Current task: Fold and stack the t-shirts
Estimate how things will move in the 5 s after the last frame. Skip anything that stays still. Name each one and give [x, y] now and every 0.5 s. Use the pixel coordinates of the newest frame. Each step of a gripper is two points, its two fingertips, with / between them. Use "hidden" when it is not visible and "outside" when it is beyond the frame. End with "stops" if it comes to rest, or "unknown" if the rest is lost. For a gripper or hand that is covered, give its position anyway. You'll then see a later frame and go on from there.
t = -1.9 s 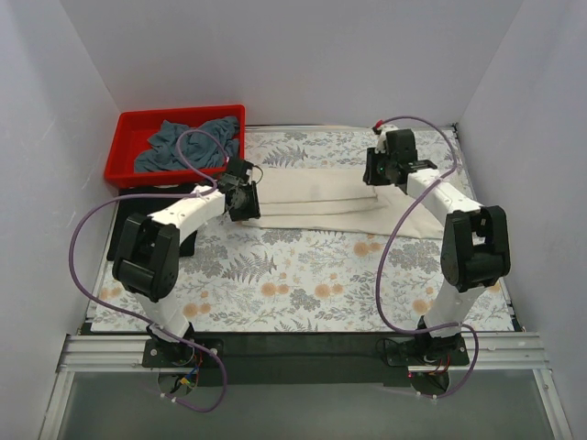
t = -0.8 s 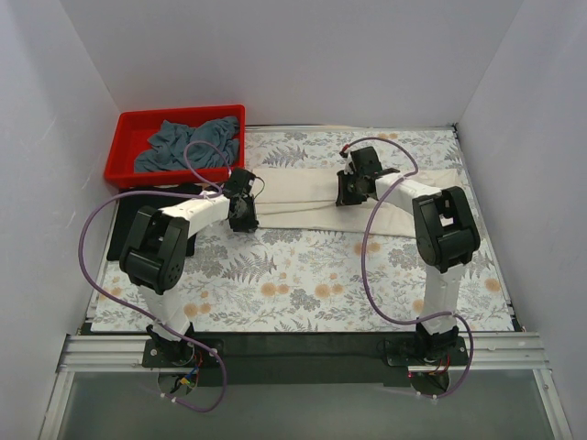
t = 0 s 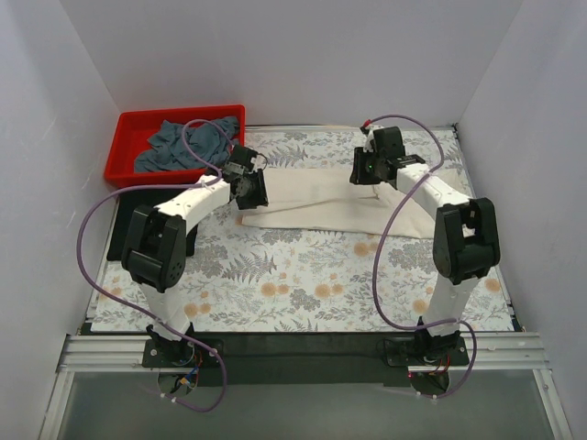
cream t-shirt: [356, 201] [356, 201] [356, 201] [356, 201] [355, 201] [352, 206] [349, 210] stops
robot's left gripper: [256, 207]/[267, 205] [259, 215]/[269, 214] [261, 202]/[271, 200] [250, 206]/[265, 203] [249, 219]/[256, 218] [235, 231]/[243, 229] [234, 235]/[242, 233] [236, 253]/[248, 249] [233, 233]/[255, 226] stops
robot's right gripper: [350, 180]/[358, 179] [364, 201]/[372, 201] [379, 205]/[387, 206] [421, 219]/[428, 224] [442, 235]/[448, 241] [445, 230]/[451, 236] [432, 225]/[438, 231] [450, 217]/[456, 223] [429, 188]/[436, 191] [427, 167]/[430, 169] [433, 171]/[437, 173]

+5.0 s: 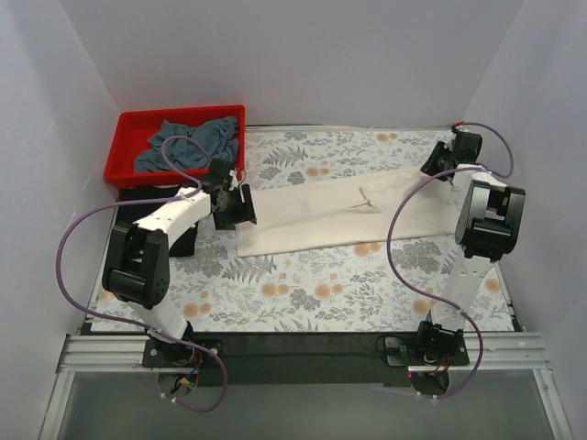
robot's left gripper: [235, 228]/[255, 222] [238, 224]/[258, 219] [237, 228]/[257, 224] [240, 214]/[260, 211] [253, 214]/[272, 214] [255, 226]/[271, 225] [273, 260]/[287, 253] [280, 282]/[301, 271] [240, 247]/[263, 236] [238, 261]/[261, 254] [246, 264]/[267, 260]
robot's right gripper: [421, 169]/[428, 171] [376, 195]/[380, 196] [367, 204]/[371, 205] [381, 192]/[392, 195] [415, 212]/[425, 220] [411, 199]/[421, 206] [403, 167]/[412, 173] [404, 170]/[414, 175] [356, 203]/[369, 201] [310, 286]/[322, 274] [303, 312]/[314, 298]

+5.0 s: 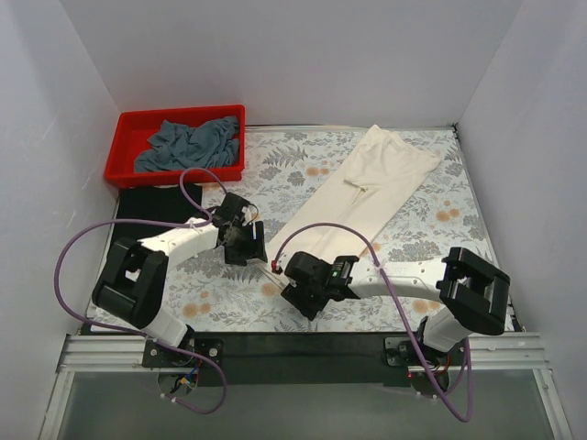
robot's left gripper: [247, 264]/[267, 260] [254, 263]/[269, 261] [244, 270]/[247, 269] [252, 230]/[255, 230] [288, 204]/[291, 203] [304, 197]/[307, 196] [306, 197]/[309, 196] [306, 199]/[309, 198] [308, 203]/[311, 203] [300, 204]/[315, 200] [285, 204]/[301, 202]
robot's right gripper: [304, 313]/[314, 299] [307, 313]/[313, 303] [288, 320]/[289, 319] [292, 295]/[292, 294] [328, 262]/[329, 262] [350, 251]/[351, 250] [358, 245]/[358, 244] [359, 244]/[360, 243] [361, 245]/[362, 244] [363, 249]/[370, 241] [380, 234]/[393, 230]

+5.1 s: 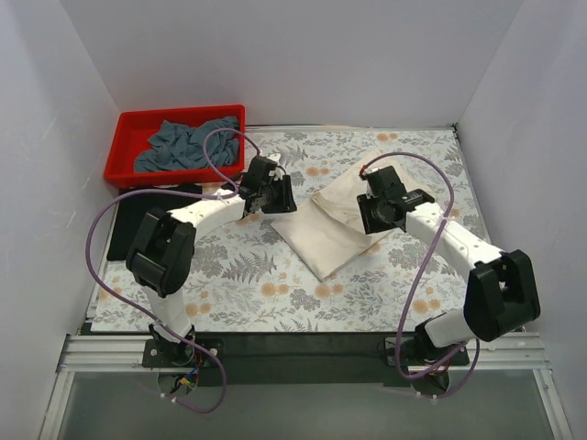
cream t-shirt: [352, 213] [352, 213] [352, 213] [352, 213] [352, 214] [353, 214] [354, 214] [351, 216] [346, 221] [341, 225] [338, 225]
robot's left gripper: [285, 209]/[297, 208] [286, 223]/[294, 223] [286, 224]/[293, 224] [286, 225]/[293, 225] [282, 229]/[290, 228] [279, 227]/[286, 226] [278, 233]/[284, 232] [276, 238]/[281, 237] [275, 255]/[281, 255] [289, 278]/[294, 276] [267, 272]/[292, 263]
robot's right gripper: [366, 229]/[378, 226] [339, 233]/[348, 231] [344, 210]/[351, 210] [308, 200]/[313, 202] [325, 199]/[329, 201] [310, 263]/[311, 263] [323, 288]/[323, 288] [341, 245]/[346, 245] [386, 224]/[396, 228] [381, 193]/[387, 195] [385, 203]/[402, 208]

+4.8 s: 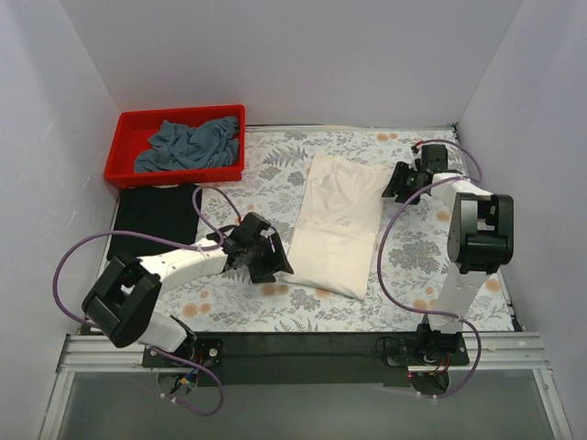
cream t-shirt: [338, 225] [338, 225] [338, 225] [338, 225] [338, 225] [338, 225] [321, 246] [307, 250] [307, 240] [309, 233] [308, 232]
robot's left gripper: [275, 280]/[293, 272] [263, 272]/[285, 268] [272, 271]/[292, 271] [274, 272]/[292, 273] [276, 272]/[291, 273] [288, 275]/[292, 275] [276, 305]/[279, 305] [262, 306]/[266, 305] [267, 247]/[271, 246] [268, 228]/[271, 227] [264, 225]/[267, 224]
robot's right gripper: [383, 195]/[395, 199] [364, 258]/[382, 260] [353, 291]/[371, 294] [355, 296]/[372, 298] [356, 297]/[371, 298] [356, 298]/[360, 298] [360, 314]/[362, 314] [350, 295]/[351, 295] [349, 234]/[350, 234] [348, 212]/[350, 212] [341, 203]/[342, 202]

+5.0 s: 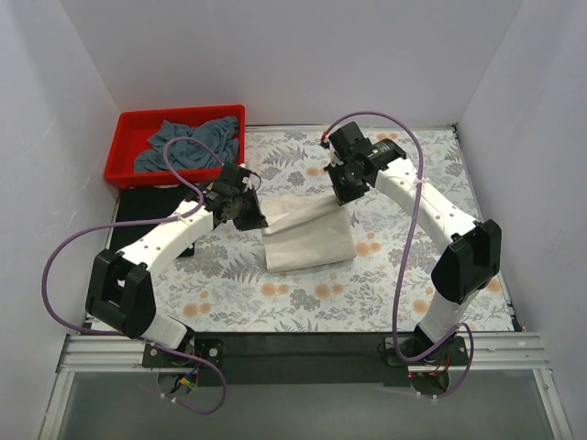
robot's left gripper: [264, 225]/[267, 224] [263, 224]/[266, 223] [264, 220]/[267, 219] [265, 217]/[268, 216] [245, 210]/[272, 206] [265, 211]/[278, 213] [278, 202]/[291, 203] [275, 200]/[292, 198] [268, 229]/[283, 226] [294, 233]/[303, 232] [286, 255]/[290, 254]
robot's right gripper: [341, 203]/[342, 202] [339, 208]/[340, 208] [339, 206]/[340, 206] [340, 205]/[341, 205] [338, 203]/[349, 200] [318, 206]/[326, 202] [331, 197]/[338, 197] [329, 200]/[334, 202] [340, 214]/[344, 216] [316, 237]/[318, 237] [329, 258]/[330, 259]

